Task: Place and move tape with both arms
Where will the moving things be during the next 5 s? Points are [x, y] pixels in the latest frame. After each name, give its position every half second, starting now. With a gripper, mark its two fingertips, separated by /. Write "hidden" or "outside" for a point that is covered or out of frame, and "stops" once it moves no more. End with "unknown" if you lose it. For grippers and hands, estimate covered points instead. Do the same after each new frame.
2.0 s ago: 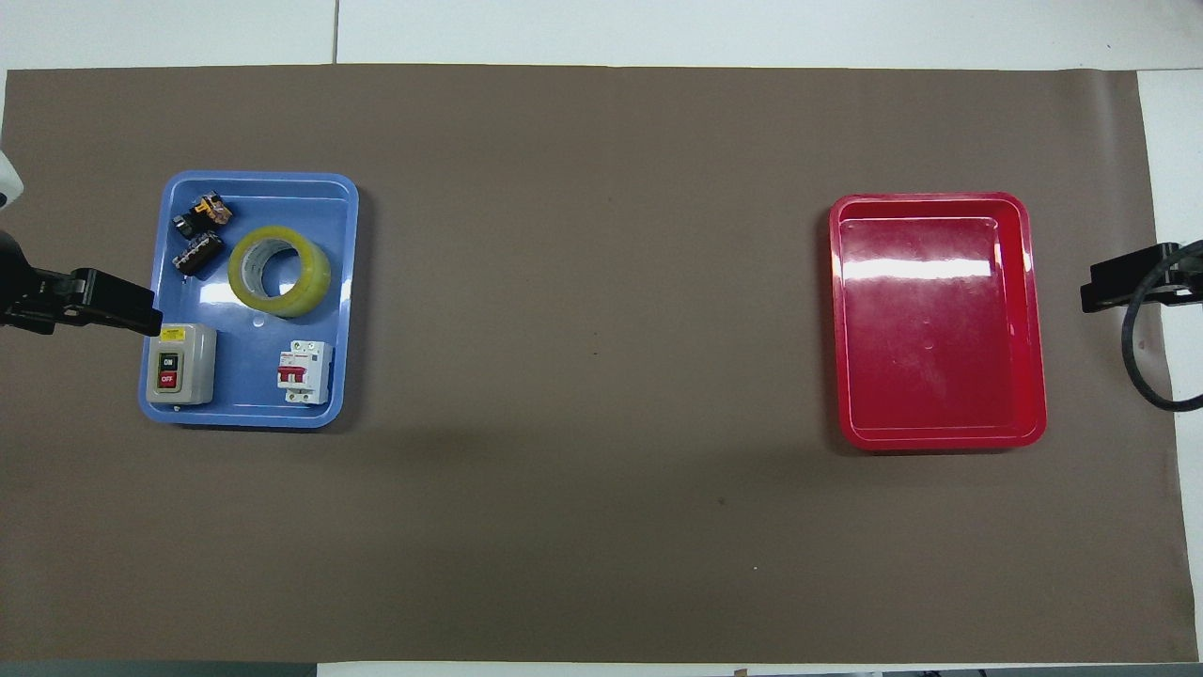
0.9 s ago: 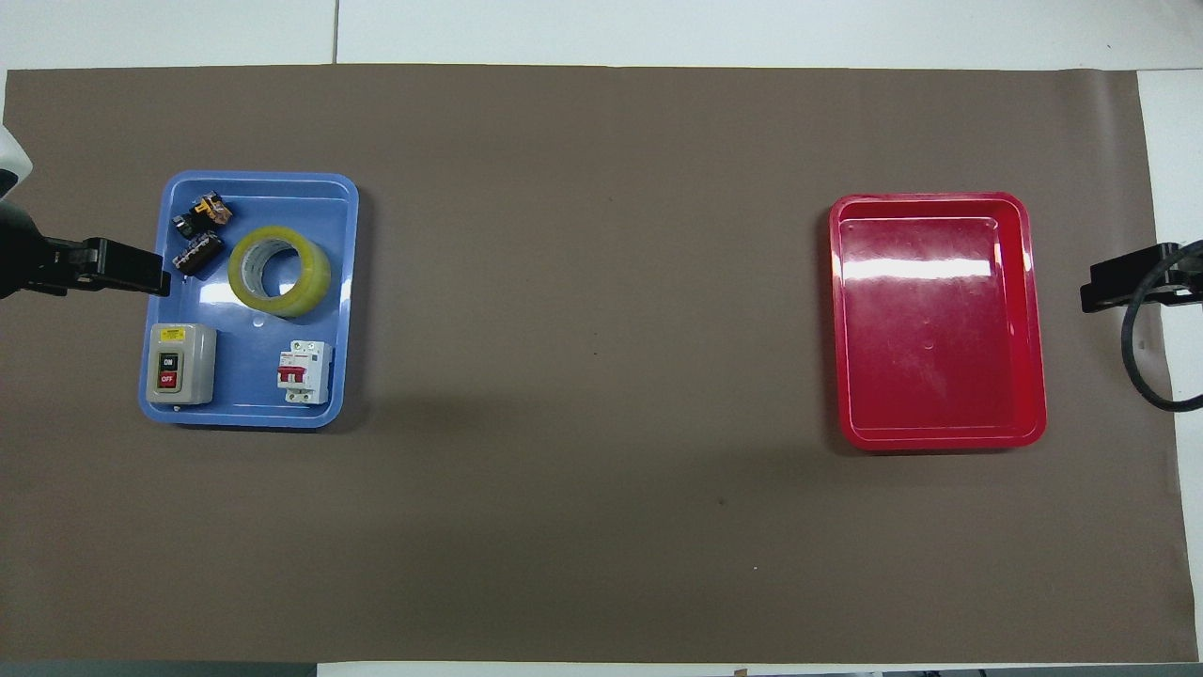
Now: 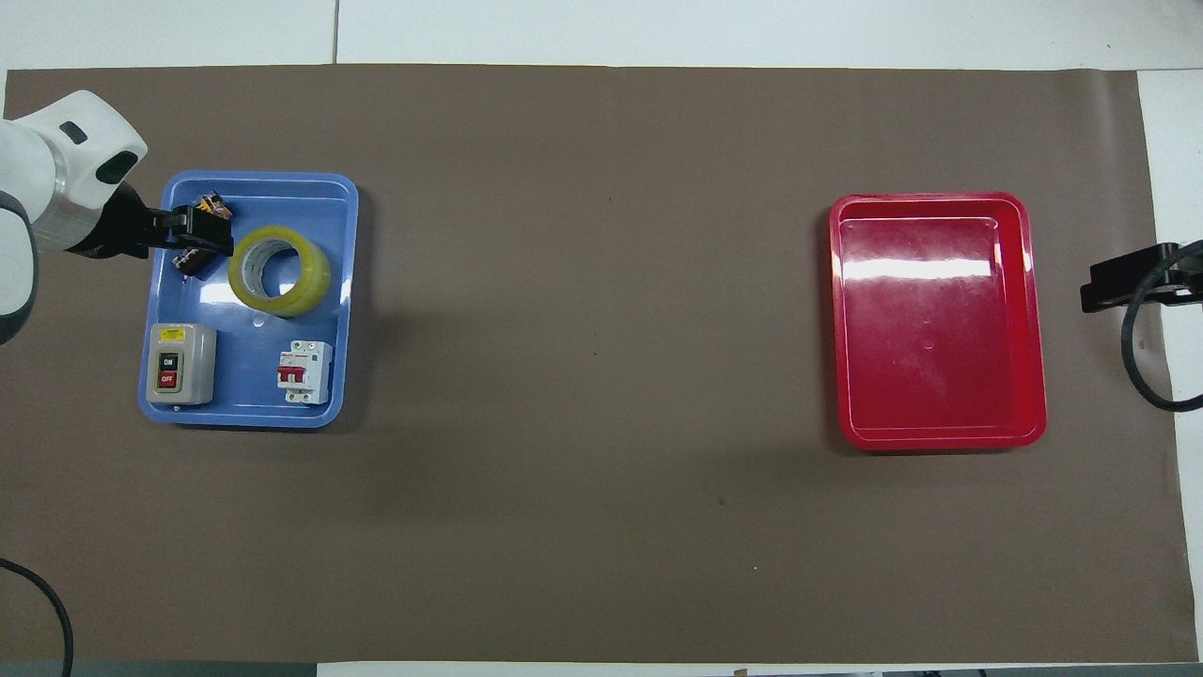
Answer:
yellow tape roll: [278, 271] [278, 271] [278, 271] [278, 271] [278, 273] [263, 270] [318, 278] [463, 300] [578, 322] [618, 333] [617, 335]
robot's left gripper: [218, 240]/[138, 243] [248, 247]/[176, 251] [264, 256]/[196, 260] [270, 268]/[215, 272] [249, 269]/[234, 270] [236, 268]/[220, 270] [268, 272]/[251, 273] [440, 307]/[423, 311] [555, 325]/[540, 331] [590, 336]/[576, 341] [587, 338]/[573, 343]

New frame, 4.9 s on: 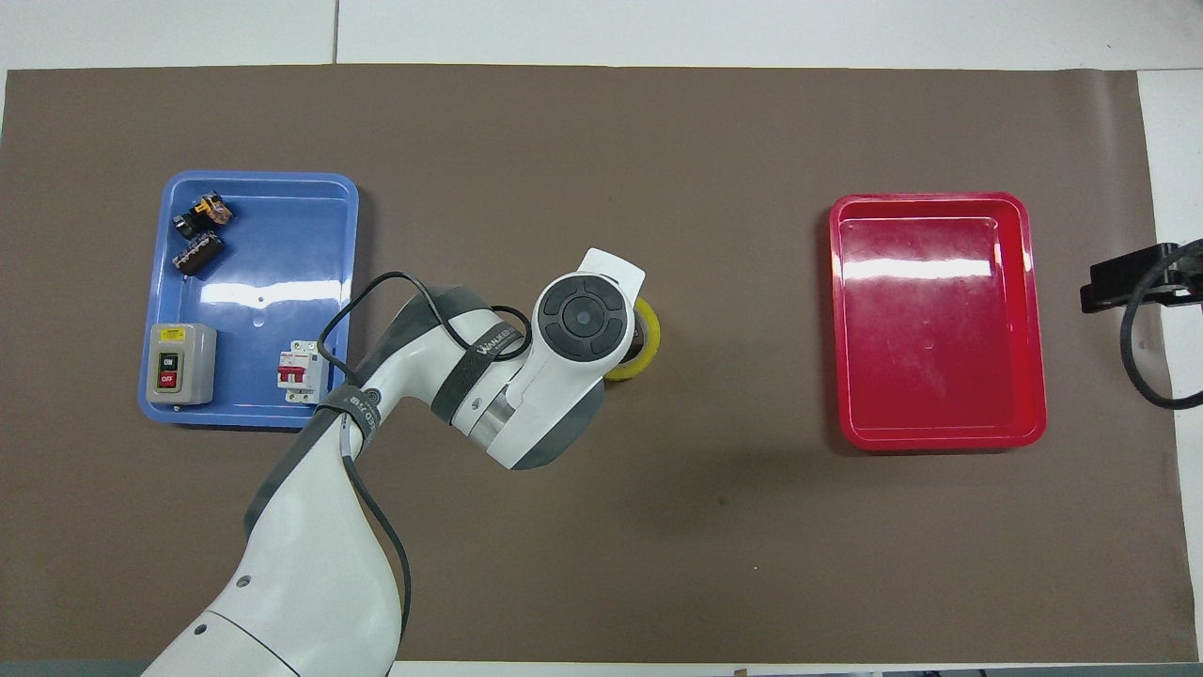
yellow tape roll: [617, 335] [617, 335] [617, 335] [617, 335] [617, 335] [617, 335] [617, 335] [617, 335] [618, 335] [623, 337] [685, 303]
robot's left gripper: [587, 338]/[573, 343] [604, 323]/[556, 341] [543, 282]/[474, 312] [381, 260]/[302, 281] [236, 263]/[150, 281] [138, 266]/[45, 288] [116, 282]/[20, 301] [121, 289]/[24, 307] [116, 280]/[18, 296] stops
robot's right gripper: outside/[1093, 298] outside/[1093, 298] [1186, 272]/[1073, 272] [1022, 287]/[921, 288] [771, 294]/[688, 296] [730, 307]/[654, 313] [691, 323]/[625, 338] [691, 327]/[629, 343] [682, 327]/[634, 340] [666, 330]/[651, 334] [702, 300]/[686, 303]

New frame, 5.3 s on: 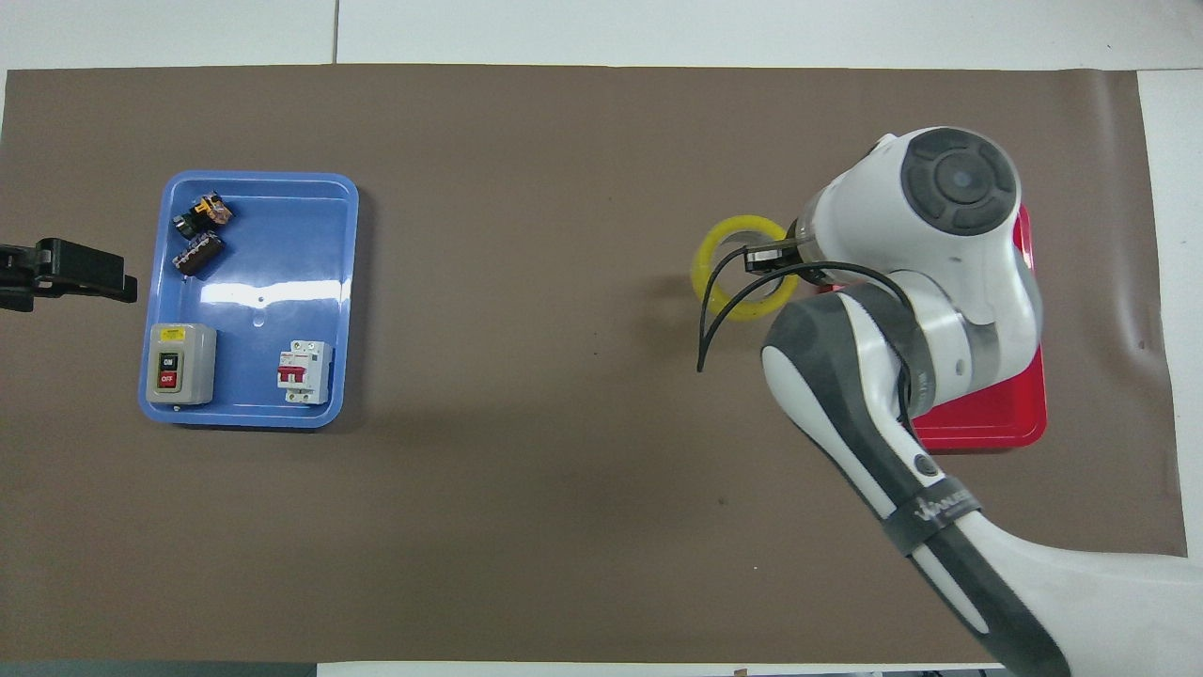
yellow tape roll: [744, 267] [899, 248] [947, 282] [933, 297] [928, 302] stops
robot's right gripper: [797, 263]/[780, 264] [955, 244]/[938, 246] [996, 278]/[980, 281] [977, 288]/[962, 290] [972, 292]/[957, 295] [992, 290]/[943, 298] [1027, 251]/[952, 255] [1153, 252]/[1053, 246] outside/[1131, 267] outside/[1129, 268] outside/[1127, 276]

